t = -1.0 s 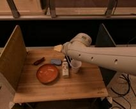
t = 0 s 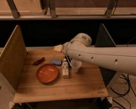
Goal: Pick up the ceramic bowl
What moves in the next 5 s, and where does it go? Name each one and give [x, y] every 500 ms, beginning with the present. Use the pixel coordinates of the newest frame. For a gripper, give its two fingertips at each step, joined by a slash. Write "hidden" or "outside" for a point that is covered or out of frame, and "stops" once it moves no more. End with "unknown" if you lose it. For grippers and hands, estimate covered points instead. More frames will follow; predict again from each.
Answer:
robot's right gripper: [56, 50]/[72, 53] [56, 50]/[72, 53] [56, 50]/[72, 53] [51, 55]/[67, 57] [50, 58]/[66, 59] [47, 63]/[62, 62] [46, 67]/[60, 66] [46, 70]/[59, 70] [46, 70]/[60, 70] [45, 73]/[58, 71] [46, 75]/[58, 73]

